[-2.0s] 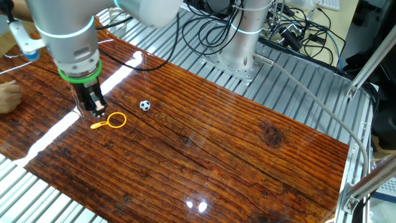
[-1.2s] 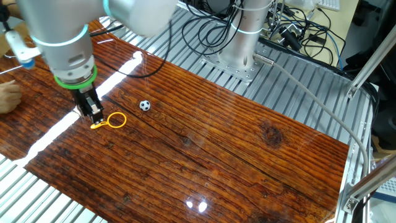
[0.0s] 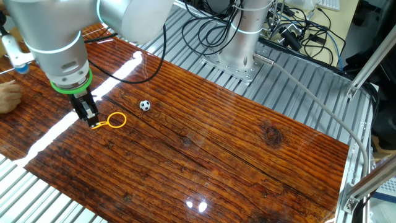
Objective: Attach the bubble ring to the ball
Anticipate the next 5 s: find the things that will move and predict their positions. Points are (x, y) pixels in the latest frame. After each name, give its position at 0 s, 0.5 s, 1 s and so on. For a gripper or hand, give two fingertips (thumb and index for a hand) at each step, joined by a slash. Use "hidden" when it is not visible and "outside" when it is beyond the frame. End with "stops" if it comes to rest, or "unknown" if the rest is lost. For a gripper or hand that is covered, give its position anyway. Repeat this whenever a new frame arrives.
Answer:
robot gripper: (95, 127)/(92, 121) (93, 131)/(90, 125) (96, 132)/(93, 126) (96, 132)/(94, 126) (94, 133)/(92, 127) (93, 130)/(91, 124) (94, 128)/(92, 121) (97, 128)/(94, 122) (99, 129)/(97, 122) (102, 129)/(100, 123) (103, 129)/(101, 124)

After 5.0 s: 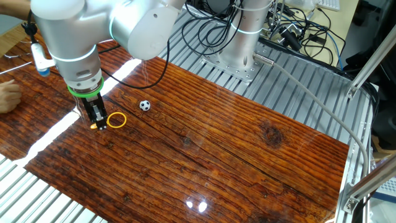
yellow bubble ring wand: (111, 121) (111, 120) (115, 116) (120, 110) (125, 105) (126, 105) (125, 105) (131, 103) (137, 102) (139, 105) (139, 109)
robot gripper: (103, 129)/(101, 124) (104, 126)/(102, 123) (107, 121)/(106, 118) (113, 115)/(112, 112) (118, 110)/(116, 107) (119, 110)/(118, 107) (118, 110)/(117, 107) (124, 108)/(122, 105) (129, 107)/(128, 104) (132, 109)/(131, 106) (134, 113)/(133, 109)

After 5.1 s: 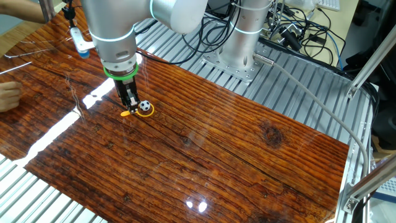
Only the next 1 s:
robot gripper: (134, 113)/(133, 110) (131, 108)/(129, 102) (121, 103)/(119, 98)
human hand: (15, 82)/(19, 88) (15, 85)/(20, 90) (17, 94)/(23, 98)

